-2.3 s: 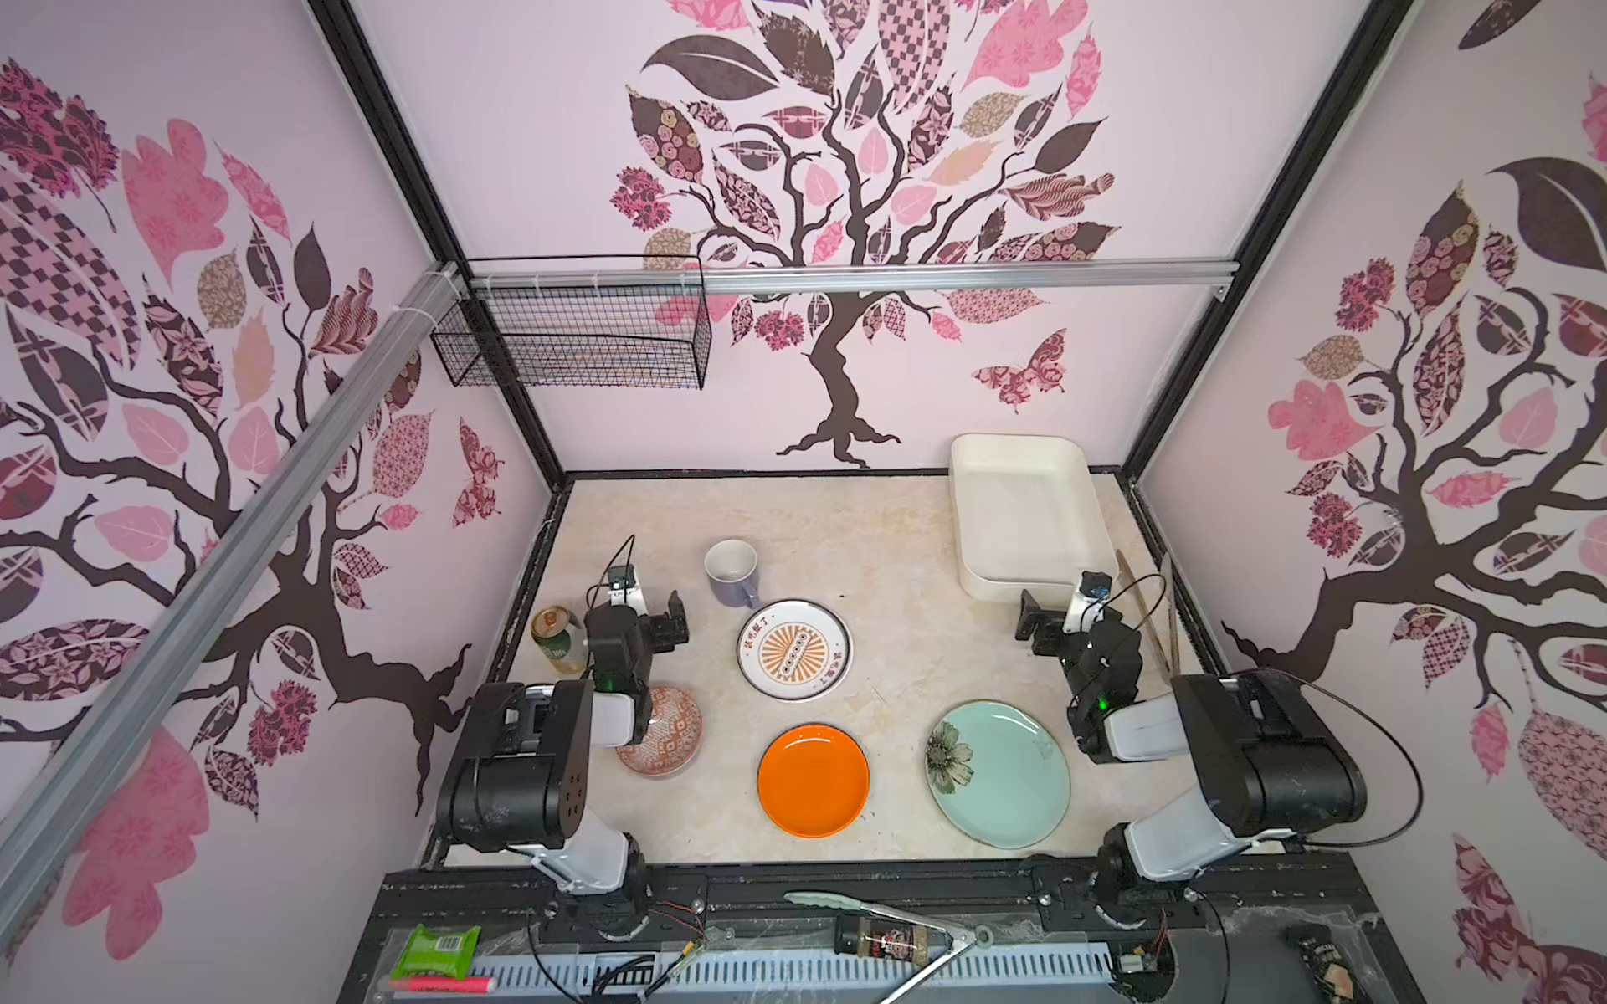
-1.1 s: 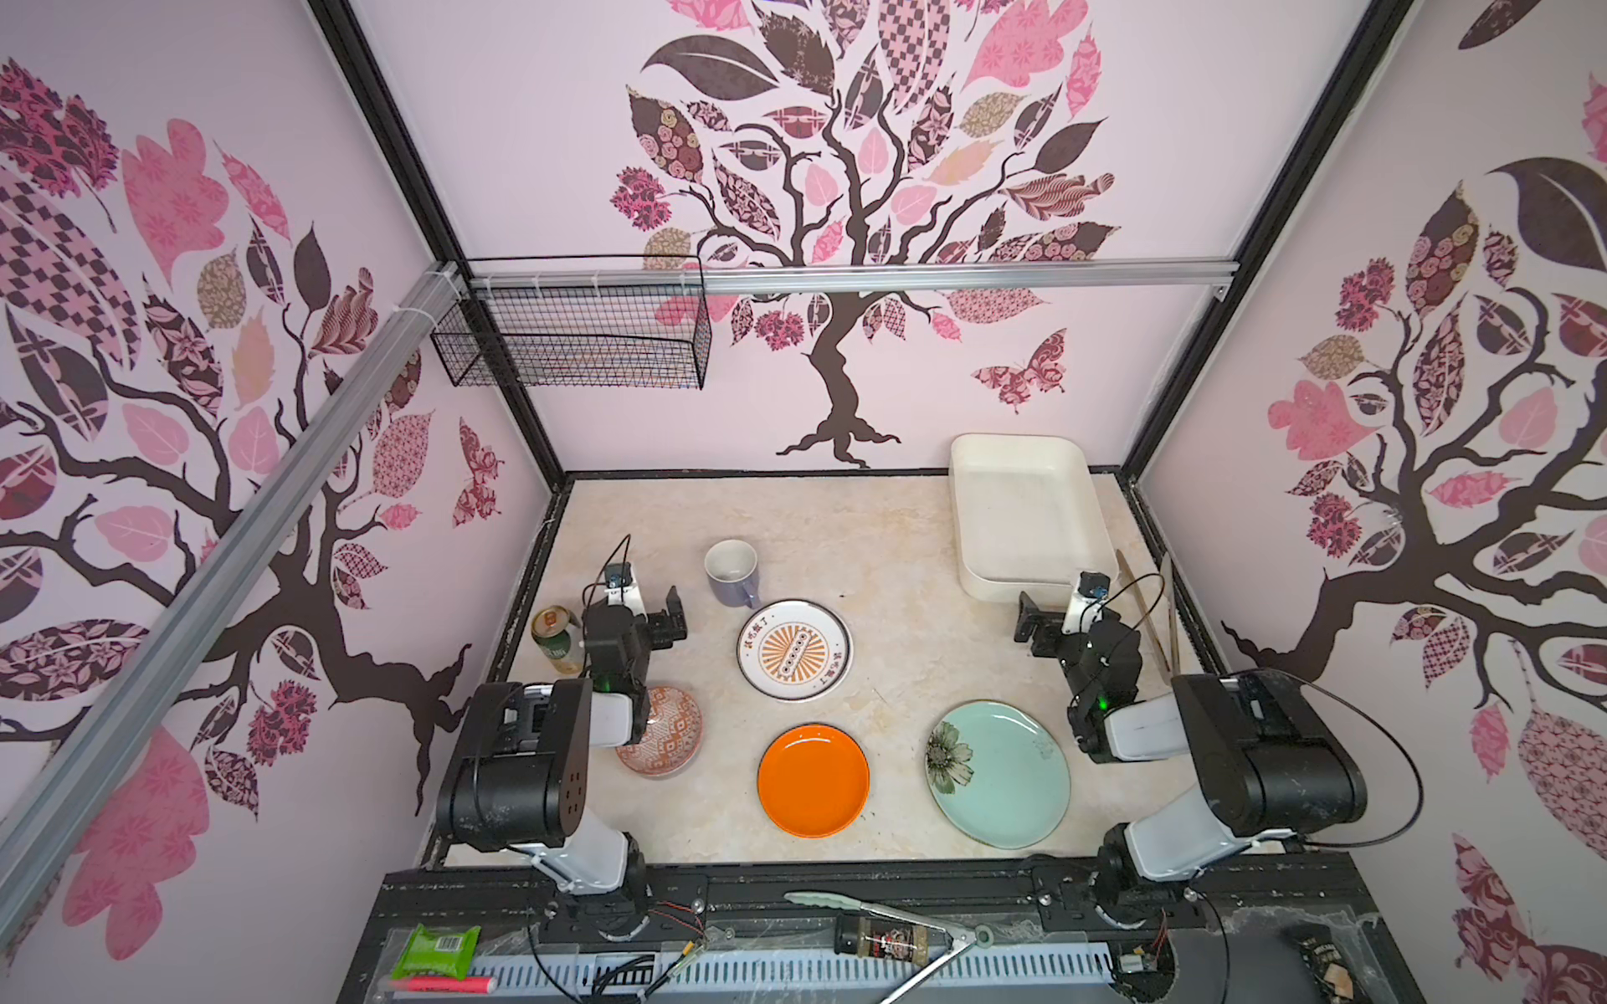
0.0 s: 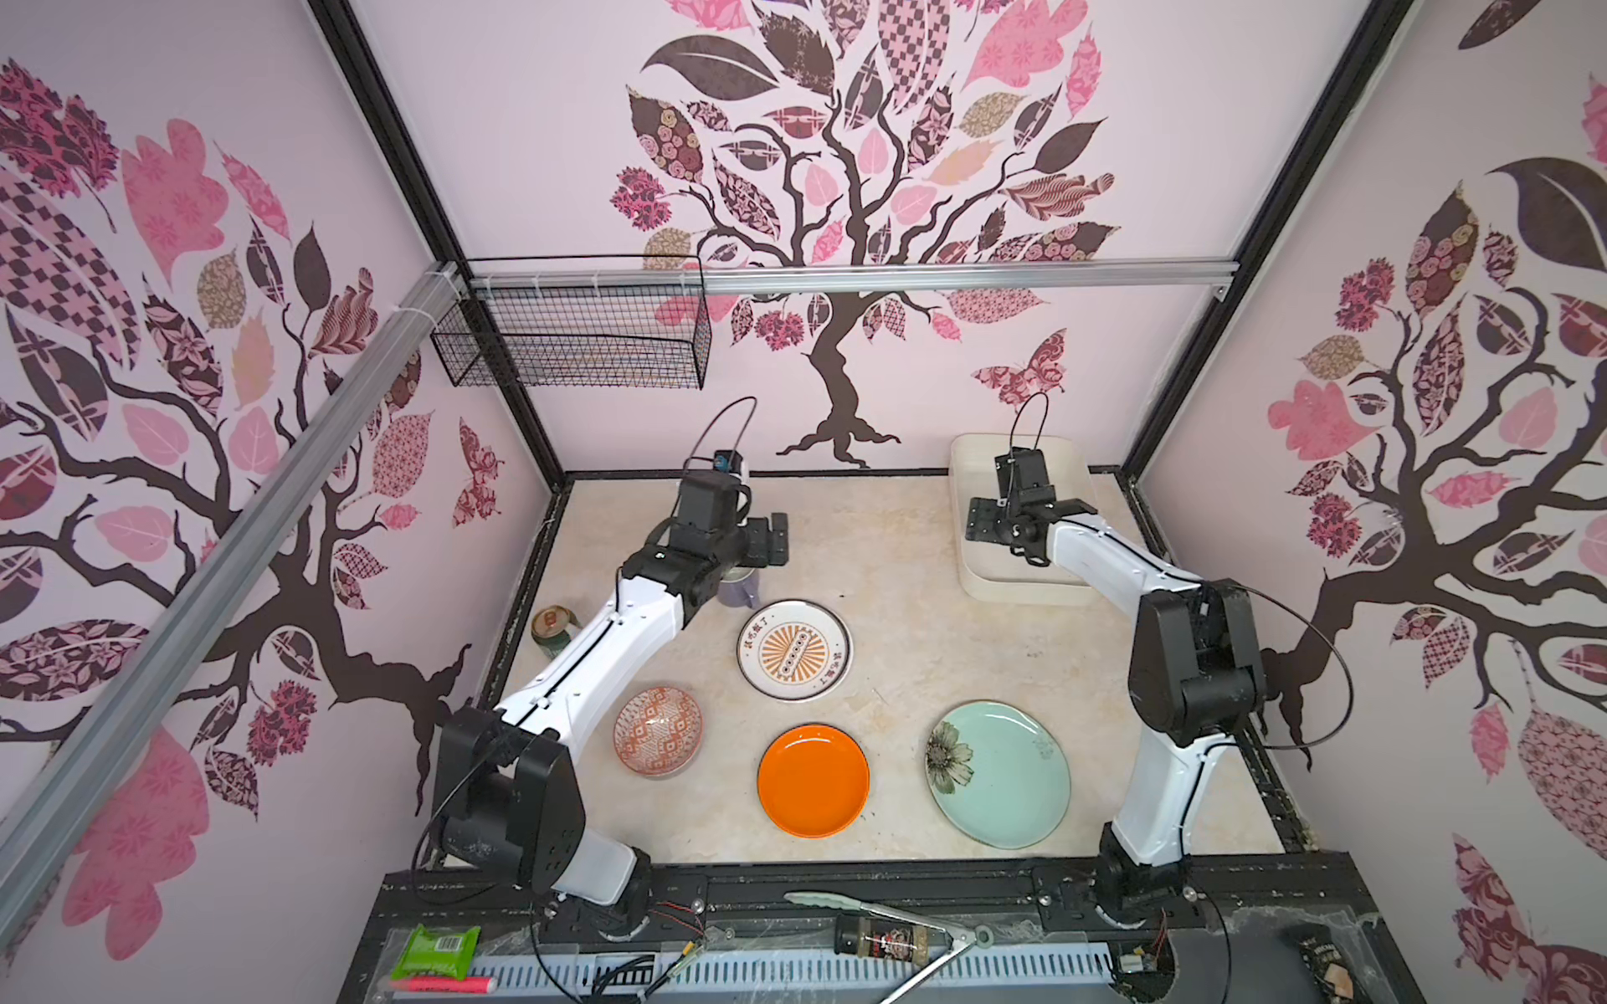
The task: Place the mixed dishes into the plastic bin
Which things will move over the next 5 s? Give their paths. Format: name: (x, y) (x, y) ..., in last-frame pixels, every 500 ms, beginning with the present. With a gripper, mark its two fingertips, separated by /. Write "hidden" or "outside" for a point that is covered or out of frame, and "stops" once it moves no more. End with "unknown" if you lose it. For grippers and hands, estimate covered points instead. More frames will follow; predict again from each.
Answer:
cream plastic bin: (1029, 517) (1029, 520) (957, 532) (919, 522) stops
robot's left gripper: (723, 523)/(783, 524) (731, 548)/(793, 552) (704, 563)/(768, 567) (700, 577)/(764, 580) (713, 586)/(775, 589) (735, 588)/(796, 592) (841, 645)/(900, 671) (859, 706)/(915, 727) (876, 740)/(932, 764) stops
robot's right gripper: (974, 517)/(1018, 523) (943, 538)/(965, 541) (869, 555)/(882, 555) (852, 586)/(869, 586) (827, 596)/(853, 598) (844, 555)/(901, 556) (990, 651)/(1045, 669) (1030, 744)/(1084, 781) (1029, 765)/(1078, 809) (1022, 785)/(1067, 830) (996, 763)/(1028, 799)

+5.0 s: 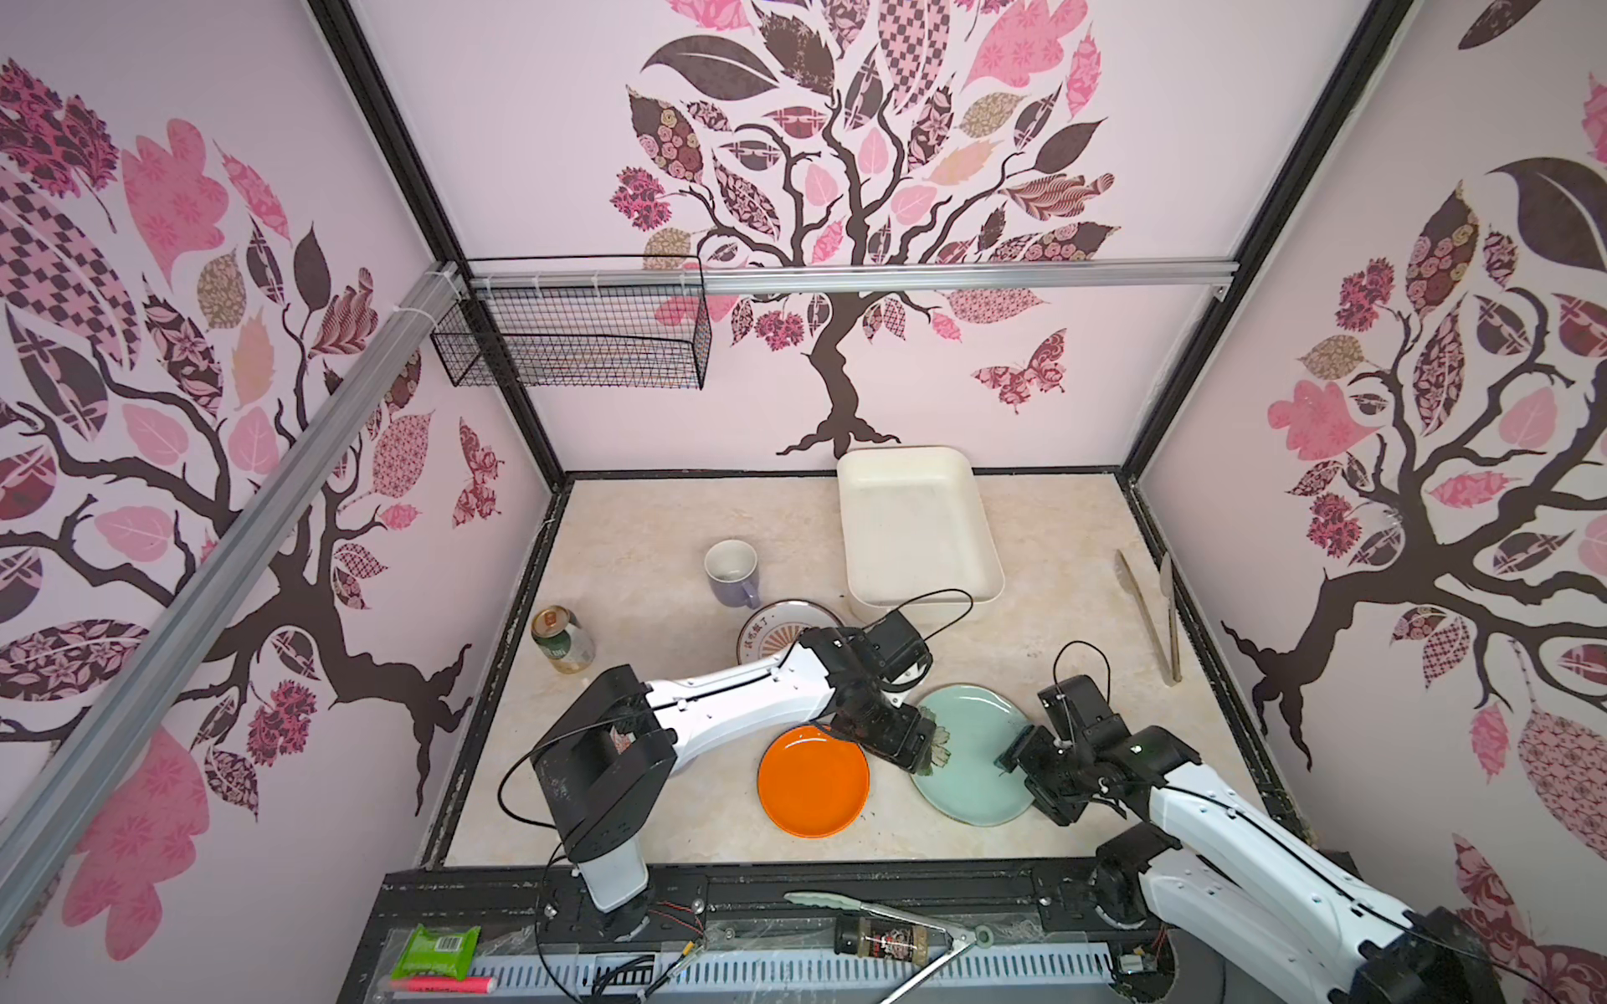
mint green flower plate: (972, 753) (951, 737) (944, 733) (940, 728) (937, 723) (939, 723) (943, 730) (944, 722) (934, 668) (927, 593) (918, 555)
robot's left gripper: (876, 742)/(927, 764) (868, 723)/(915, 738) (870, 724)/(908, 735) (874, 718)/(892, 723) (874, 712)/(883, 714) (868, 717)/(890, 723) (883, 689)/(921, 703) (831, 618)/(871, 624) (792, 606)/(832, 608) (765, 604)/(807, 606) (761, 611)/(801, 613)
robot's right gripper: (996, 763)/(1028, 799) (975, 738)/(1002, 769) (976, 741)/(998, 767) (969, 738)/(990, 764) (968, 741)/(983, 760) (976, 752)/(980, 757) (985, 753)/(988, 756) (992, 742)/(995, 745) (985, 685)/(989, 688) (960, 602)/(963, 605) (958, 561)/(961, 564)

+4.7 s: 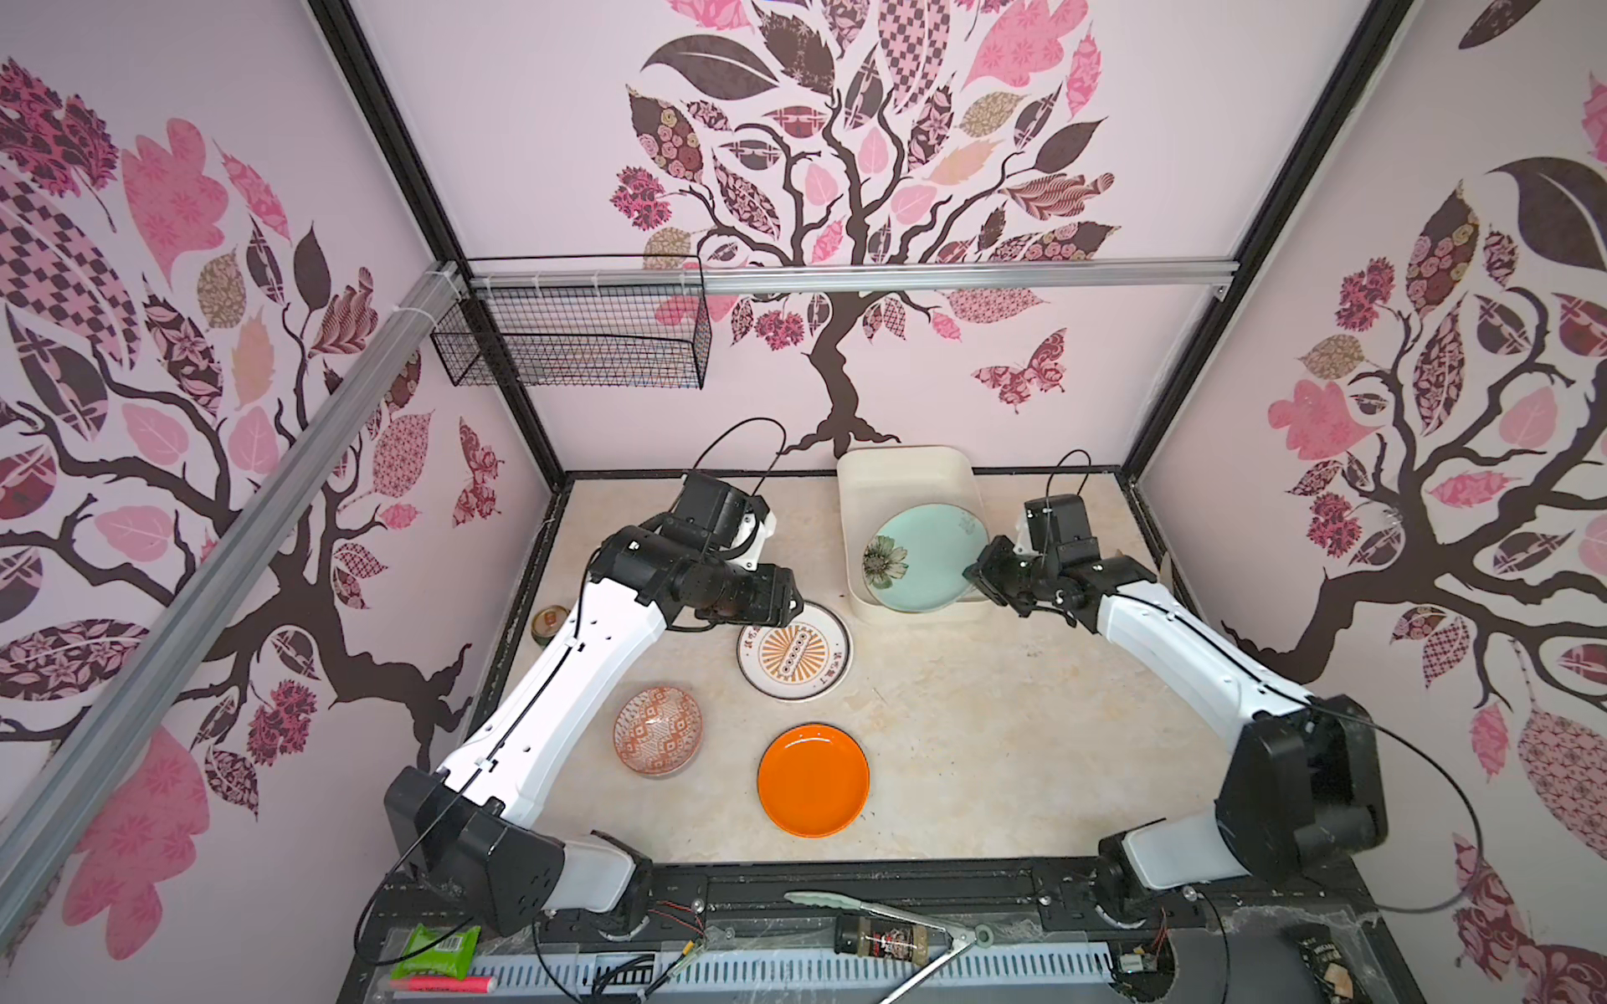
robot's left gripper: (761, 606)/(801, 608) (761, 612)/(801, 613) (764, 616)/(803, 617) (767, 617)/(808, 618) (762, 625)/(804, 625) (734, 678)/(777, 676) (717, 662)/(749, 655) (726, 660)/(756, 654) (733, 660)/(754, 656) (743, 659)/(749, 658) (763, 669)/(764, 669)
robot's right gripper: (965, 571)/(968, 574) (947, 560)/(950, 562) (950, 567)/(953, 570) (948, 583)/(967, 598) (969, 553)/(993, 569) (896, 655)/(920, 664) (853, 659)/(873, 665) (837, 655)/(858, 659) stops

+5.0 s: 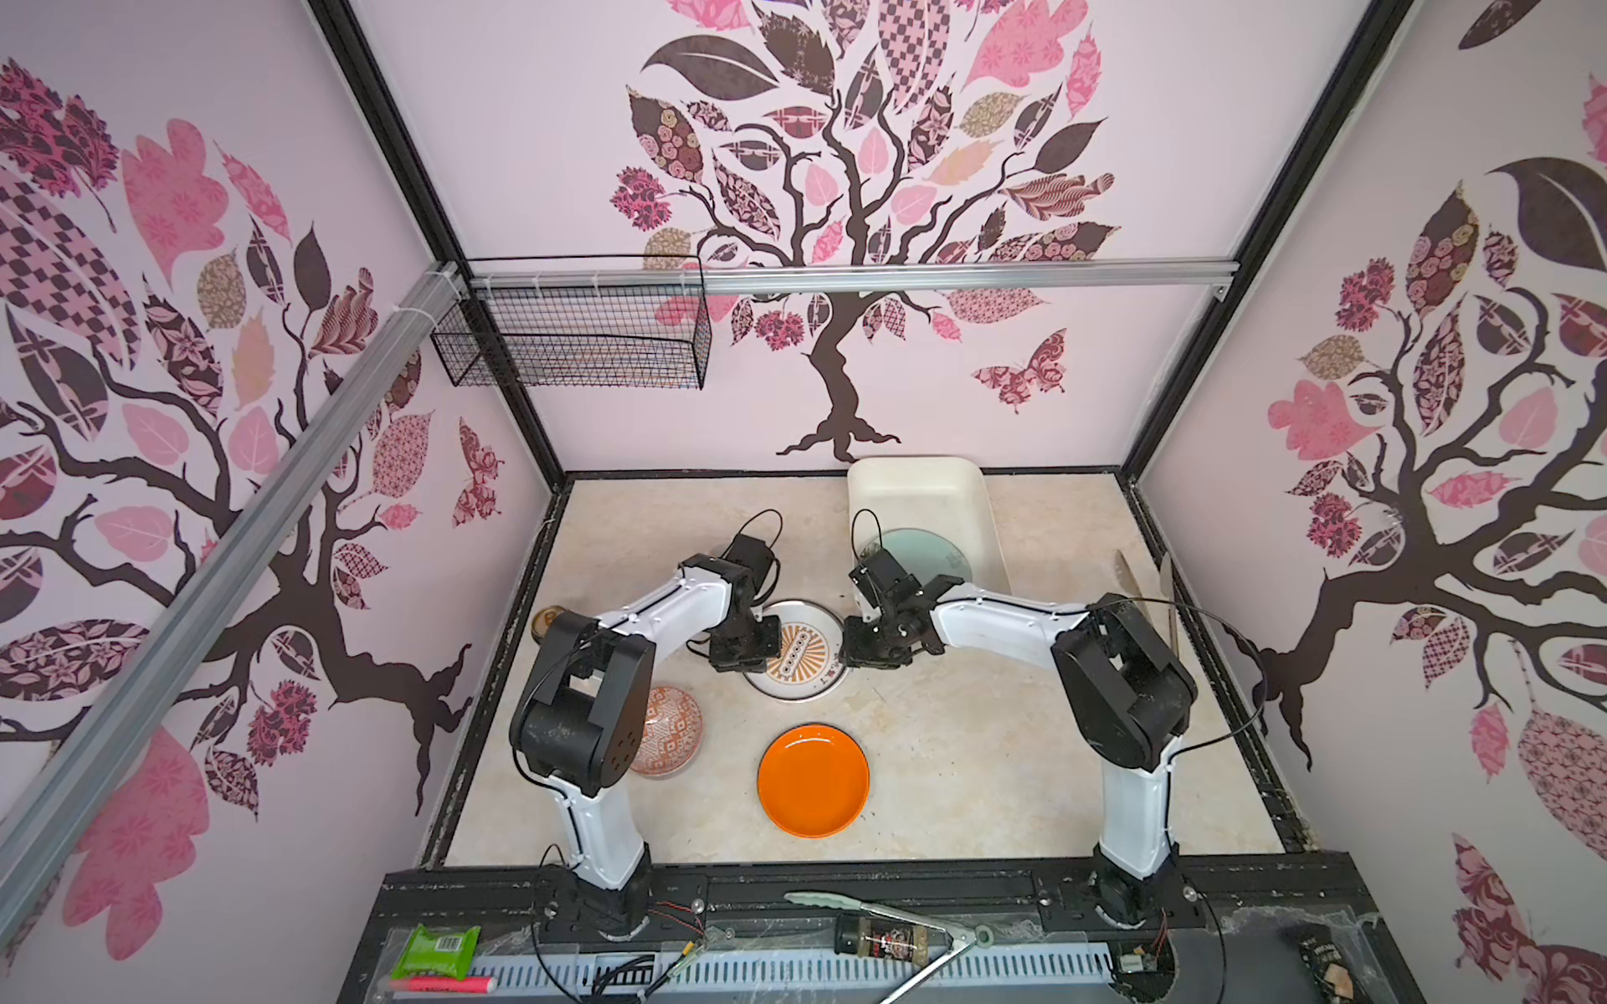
white plate with orange sunburst: (794, 650) (794, 650) (819, 660) (839, 678) stops
white plate with dark green rim: (794, 650) (794, 650) (819, 660) (839, 678) stops
robot's left gripper: (762, 668)/(763, 668) (766, 678)/(767, 677) (767, 672)/(769, 672) (764, 673)/(766, 673) (772, 671)/(776, 671) (789, 671)/(790, 671) (790, 673)/(799, 672) (770, 656)/(785, 655) (769, 669)/(782, 668) stops
robot's right gripper: (838, 659)/(858, 660) (834, 670)/(851, 671) (873, 654)/(896, 656) (890, 662)/(914, 665) (890, 675)/(913, 680) stops

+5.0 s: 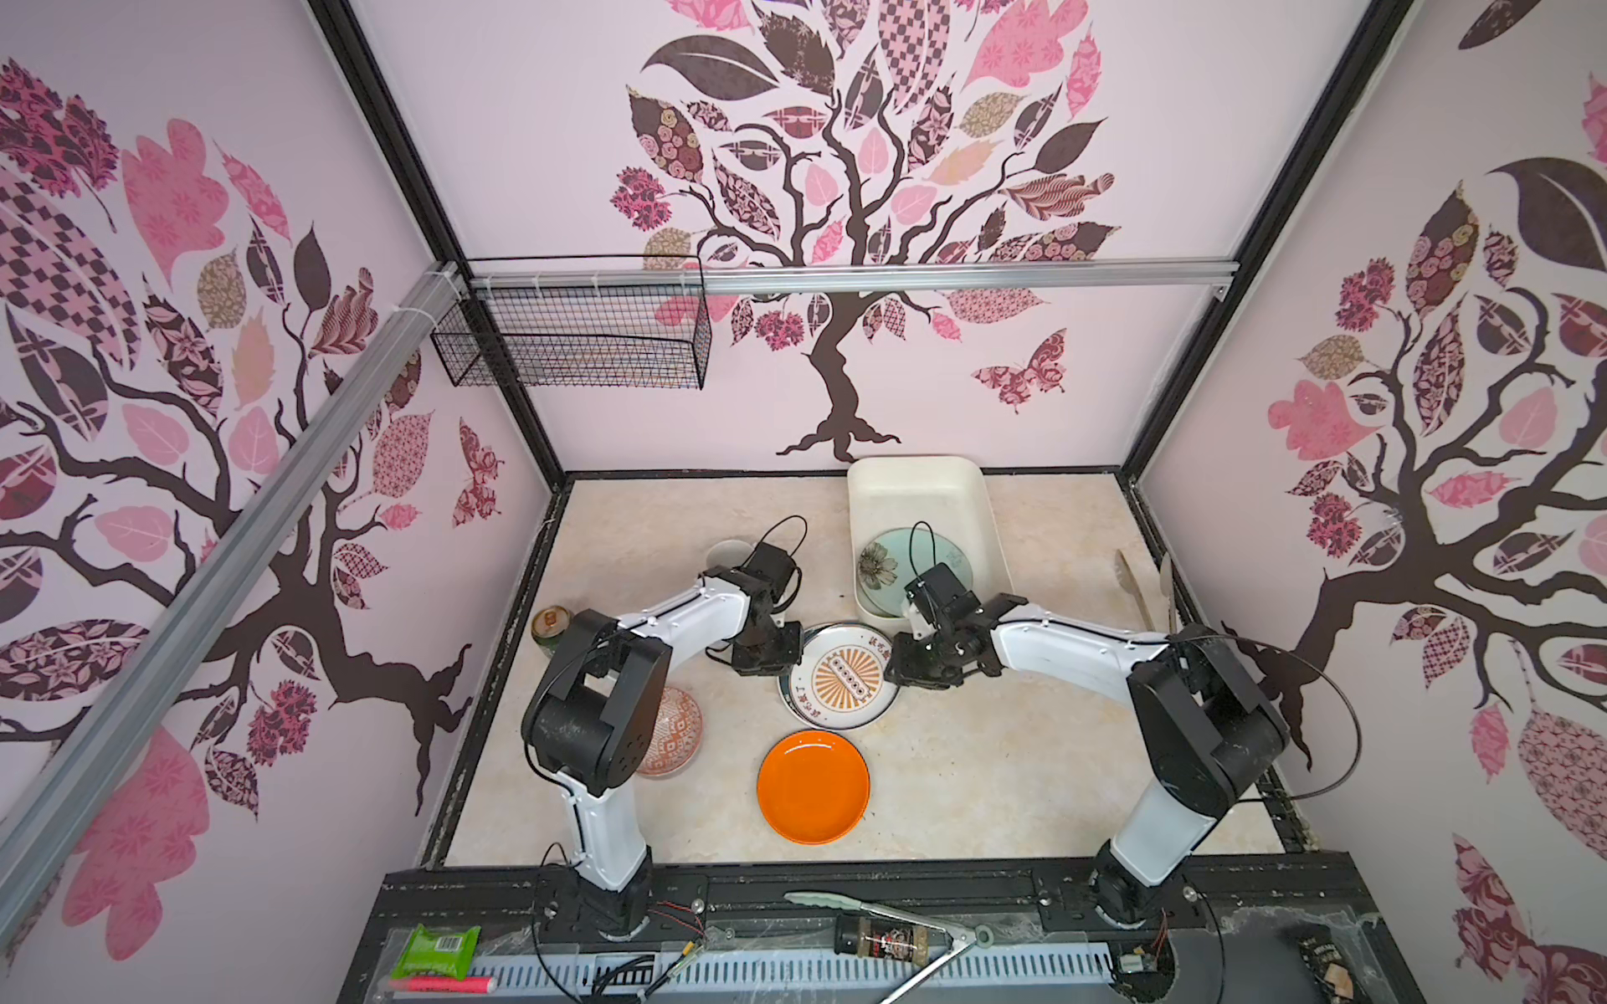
white plate with orange sunburst: (844, 675) (842, 664) (840, 652) (852, 626) (912, 555) (915, 558) (916, 567) stops
robot's left gripper: (786, 672)/(788, 672) (782, 675)/(794, 674) (747, 636)/(777, 630) (718, 622)/(776, 608) (719, 625)/(777, 611) (719, 632)/(777, 619) (726, 638)/(782, 624) (731, 645)/(786, 632) (747, 662)/(792, 652) (751, 686)/(796, 680) (755, 682)/(797, 677)
robot's right gripper: (886, 675)/(906, 678) (883, 660)/(887, 661) (889, 662)/(892, 663) (893, 613)/(896, 614) (956, 557)/(959, 559) (952, 560)/(954, 562) (947, 569)/(964, 580) (951, 580)/(978, 594) (922, 590)/(949, 600) (896, 677)/(923, 686) (886, 686)/(910, 693)

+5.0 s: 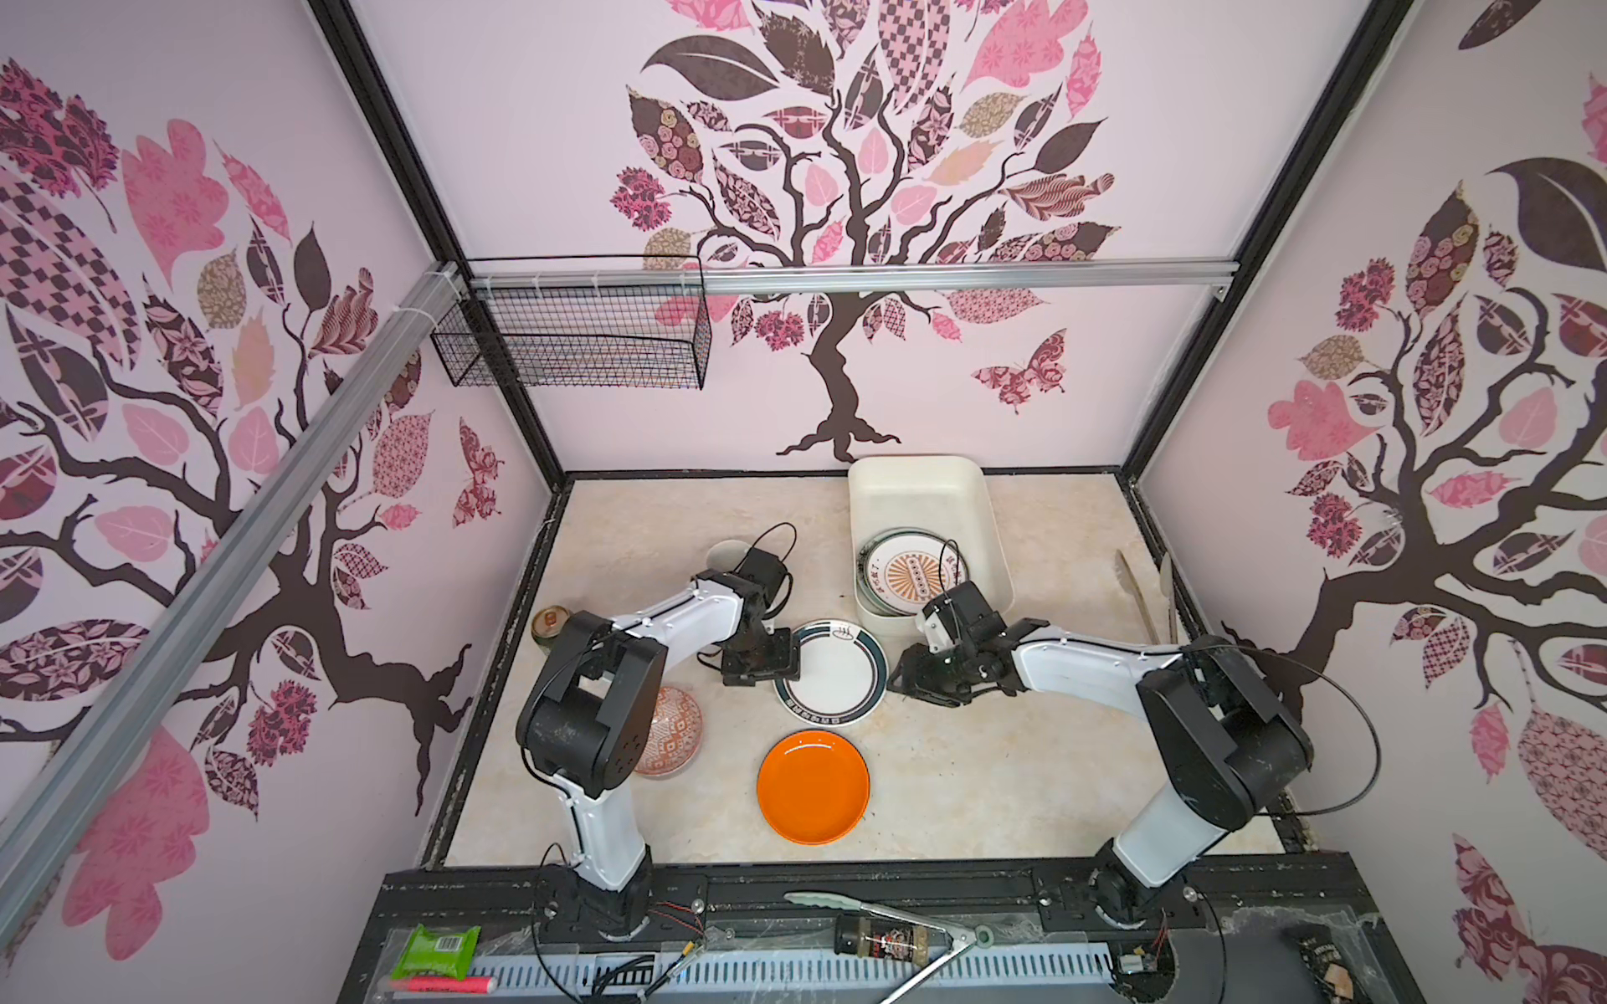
white plate with dark green rim: (829, 673) (829, 672) (834, 671) (848, 677) (849, 655) (901, 545) (914, 535) (908, 543) stops
robot's left gripper: (755, 682)/(797, 677) (775, 671)/(794, 669) (777, 676)/(790, 674) (766, 659)/(813, 656) (744, 641)/(799, 635) (736, 639)/(793, 630) (731, 653)/(788, 644) (733, 661)/(790, 653) (736, 666)/(792, 657) (736, 677)/(792, 667) (732, 691)/(789, 683)
robot's right gripper: (886, 686)/(910, 693) (873, 676)/(892, 682) (879, 675)/(883, 676) (893, 679)/(896, 680) (900, 656)/(902, 658) (948, 559)/(950, 561) (956, 543)/(958, 545) (947, 553)/(949, 555) (940, 556)/(955, 568) (954, 539)/(974, 552) (891, 563)/(915, 568)

